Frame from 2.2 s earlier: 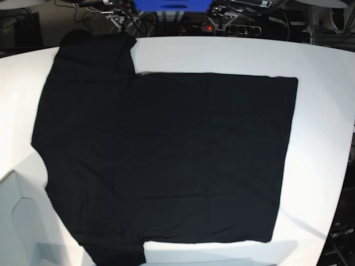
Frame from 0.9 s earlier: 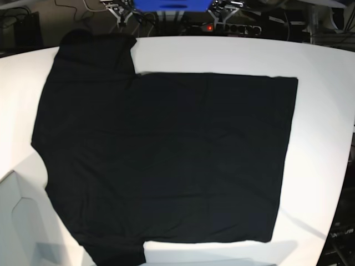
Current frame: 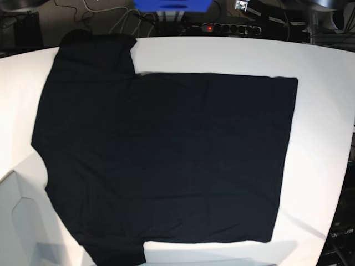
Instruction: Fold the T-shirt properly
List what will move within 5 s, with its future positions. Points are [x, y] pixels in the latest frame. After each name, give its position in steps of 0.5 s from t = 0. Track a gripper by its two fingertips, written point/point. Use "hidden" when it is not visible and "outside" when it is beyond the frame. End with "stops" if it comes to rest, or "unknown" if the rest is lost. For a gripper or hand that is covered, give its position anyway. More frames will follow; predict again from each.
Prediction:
robot's left gripper: outside [249, 17]/[249, 17] [290, 50]/[275, 51] [308, 77]/[297, 82] [302, 79]/[291, 84] [303, 80]/[293, 85] [295, 83]/[291, 84] [291, 82]/[291, 82] stops
robot's right gripper: outside outside [80, 35]/[68, 37] [79, 56]/[67, 57] [76, 57]/[64, 58] [74, 57]/[62, 58] [64, 59]/[53, 60] [65, 65]/[48, 66] [62, 66]/[45, 66] [65, 61]/[49, 62] [67, 60]/[66, 60]

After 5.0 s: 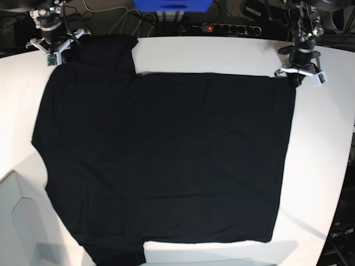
black T-shirt: [156, 150] [156, 150] [156, 155] [159, 171] [161, 185] stops
robot's left gripper: [291, 82]/[291, 82] [295, 82]/[295, 82] [303, 98]/[302, 98] [308, 128]/[307, 128] [306, 159]/[306, 159] [304, 164]/[304, 164] [297, 171]/[297, 172] [304, 162]/[294, 170] [293, 136]/[283, 145] [286, 140]/[285, 140] [286, 138]/[286, 138]
robot's right gripper: [67, 60]/[66, 60] [53, 75]/[51, 75] [48, 101]/[47, 101] [40, 140]/[38, 140] [41, 176]/[40, 176] [53, 196]/[51, 196] [59, 196]/[58, 196] [66, 193]/[52, 195] [60, 166]/[45, 168] [34, 146]/[22, 145] [40, 145]/[28, 142]

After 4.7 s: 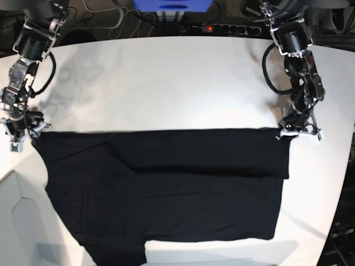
black T-shirt: [161, 188] [161, 187] [160, 180] [166, 202] [167, 172] [168, 142] [169, 134] [171, 134] [168, 131] [168, 127] [168, 123]
robot's left gripper: [286, 139]/[285, 140] [287, 136]/[286, 137] [293, 143]/[292, 143] [309, 169]/[308, 169] [310, 145]/[309, 145] [312, 96]/[311, 97] [302, 69]/[302, 70] [303, 75]/[303, 76] [308, 78]/[307, 79] [308, 66]/[307, 67] [307, 60]/[306, 61]
robot's right gripper: [38, 143]/[25, 142] [37, 143]/[32, 142] [25, 155]/[23, 155] [20, 200]/[18, 200] [19, 164]/[17, 164] [14, 110]/[13, 110] [36, 84]/[35, 84] [49, 95]/[48, 96] [49, 82]/[48, 82] [52, 62]/[52, 62] [50, 60]/[49, 60]

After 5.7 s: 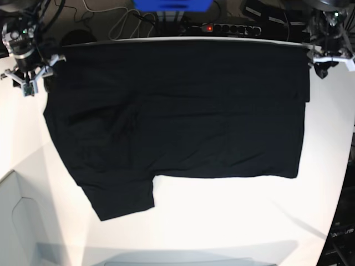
black T-shirt: [169, 116] [169, 116] [169, 116] [169, 116] [169, 116] [168, 116] [166, 115] [168, 110] [171, 98] [172, 93] [172, 89]
robot's left gripper: [332, 68]/[321, 77] [338, 122]/[326, 132] [326, 156]/[313, 167] [307, 160]/[294, 169] [299, 167]/[284, 174] [291, 170]/[290, 170] [291, 173]/[290, 174] [303, 158]/[302, 159] [311, 142]/[310, 142] [311, 137]/[311, 138] [316, 118]/[315, 118]
robot's right gripper: [50, 89]/[36, 93] [61, 168]/[46, 170] [79, 178]/[65, 178] [79, 175]/[66, 175] [76, 175]/[74, 175] [76, 175]/[74, 175] [68, 181]/[67, 181] [66, 173]/[64, 173] [63, 157]/[62, 157] [56, 148]/[54, 148] [60, 122]/[59, 122]

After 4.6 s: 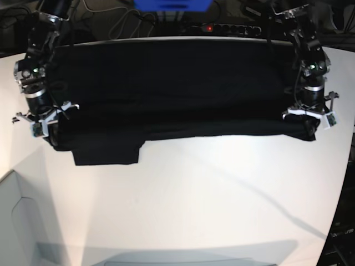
black T-shirt: [172, 93] [172, 89] [171, 86] [171, 86] [169, 84] [169, 84] [169, 84] [169, 84] [169, 83] [171, 81] [172, 81]
robot's left gripper: [310, 134]/[309, 134] [315, 117]/[314, 117] [313, 112]/[312, 112] [315, 117]/[314, 117] [303, 99]/[303, 99] [303, 98]/[302, 98] [299, 99]/[298, 100] [299, 99]/[298, 99] [299, 99]/[299, 100] [307, 110]/[307, 111] [308, 105]/[307, 105]
robot's right gripper: [56, 145]/[55, 145] [61, 119]/[60, 119] [65, 113]/[63, 114] [67, 104]/[65, 104] [65, 101]/[64, 101] [57, 113]/[42, 118] [87, 140]/[74, 145] [88, 135]/[84, 137] [75, 136]/[74, 136] [65, 94]/[64, 94] [68, 73]/[67, 74]

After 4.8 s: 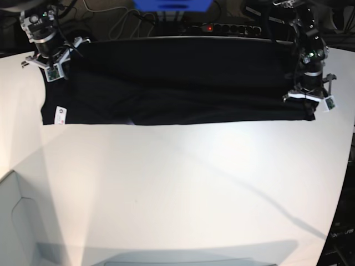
black T-shirt: [172, 81] [170, 80] [169, 78] [168, 77] [168, 76] [168, 76] [167, 76] [167, 76] [171, 82] [175, 91] [173, 94]
robot's left gripper: [310, 112]/[309, 113] [297, 97]/[296, 97] [296, 92]/[295, 92] [298, 91]/[298, 91] [297, 88]/[297, 88] [297, 88]/[296, 88] [296, 83]/[295, 83] [305, 79]/[291, 83] [300, 67]/[287, 71] [300, 84]/[287, 89] [322, 94]/[310, 101]
robot's right gripper: [68, 77]/[66, 78] [64, 74]/[63, 75] [50, 75]/[49, 76] [50, 92]/[49, 92] [44, 89]/[32, 91] [60, 87]/[48, 89] [73, 75]/[62, 77] [73, 75]/[62, 77] [76, 78]/[65, 80] [74, 91]/[63, 93] [74, 93]/[63, 94]

